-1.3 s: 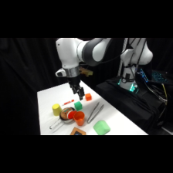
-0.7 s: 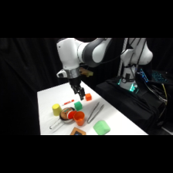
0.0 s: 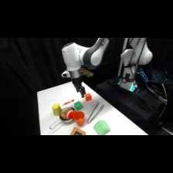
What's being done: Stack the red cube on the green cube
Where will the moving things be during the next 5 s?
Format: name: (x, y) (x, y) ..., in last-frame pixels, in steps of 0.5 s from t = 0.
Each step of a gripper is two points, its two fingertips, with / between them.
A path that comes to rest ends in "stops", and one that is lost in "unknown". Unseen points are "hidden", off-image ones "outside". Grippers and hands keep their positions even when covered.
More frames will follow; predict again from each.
gripper: (78, 91)/(83, 97) (80, 89)/(84, 94) (83, 88)/(86, 92) (85, 88)/(88, 93) (86, 89)/(89, 94) (87, 91)/(90, 96) (88, 93)/(90, 98) (87, 95)/(89, 100) (87, 95)/(89, 100) stops

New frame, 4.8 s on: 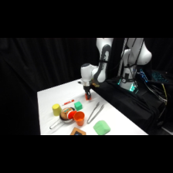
red cube: (88, 97) (89, 94) (87, 92) (83, 92) (79, 94) (77, 98) (77, 101) stops
gripper: (87, 96)/(88, 99) (88, 94)/(89, 96) (86, 91)/(87, 94) (82, 91)/(84, 94) (78, 93)/(80, 96) (76, 97)/(78, 100) (76, 99)/(77, 103) (76, 101)/(78, 105) (76, 99)/(78, 106) (76, 98)/(78, 104) (74, 93)/(77, 100)

